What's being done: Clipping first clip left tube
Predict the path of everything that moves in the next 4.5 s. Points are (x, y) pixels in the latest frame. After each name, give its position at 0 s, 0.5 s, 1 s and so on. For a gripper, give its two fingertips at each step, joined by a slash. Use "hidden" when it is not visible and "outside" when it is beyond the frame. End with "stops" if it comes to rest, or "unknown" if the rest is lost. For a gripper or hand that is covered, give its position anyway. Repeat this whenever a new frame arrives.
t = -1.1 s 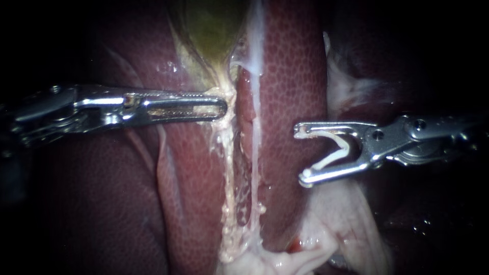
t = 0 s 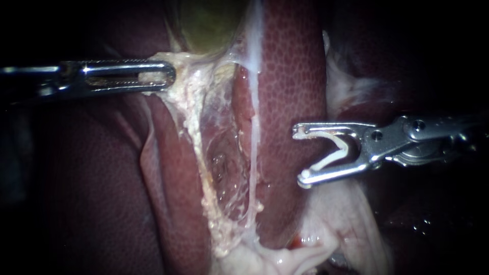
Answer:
white surgical clip: (325, 153) (308, 158) (290, 163) (243, 174) (227, 174) (217, 180) (211, 202) (202, 207) (198, 205) (194, 205)
right gripper: (293, 130)/(299, 182) (276, 135)/(281, 187) (259, 140)/(264, 192) (215, 153)/(217, 200) (202, 154)/(202, 199) (193, 159)/(193, 205) (184, 182)/(188, 228) (176, 189)/(181, 233) (171, 195)/(175, 225) (169, 202)/(170, 213)

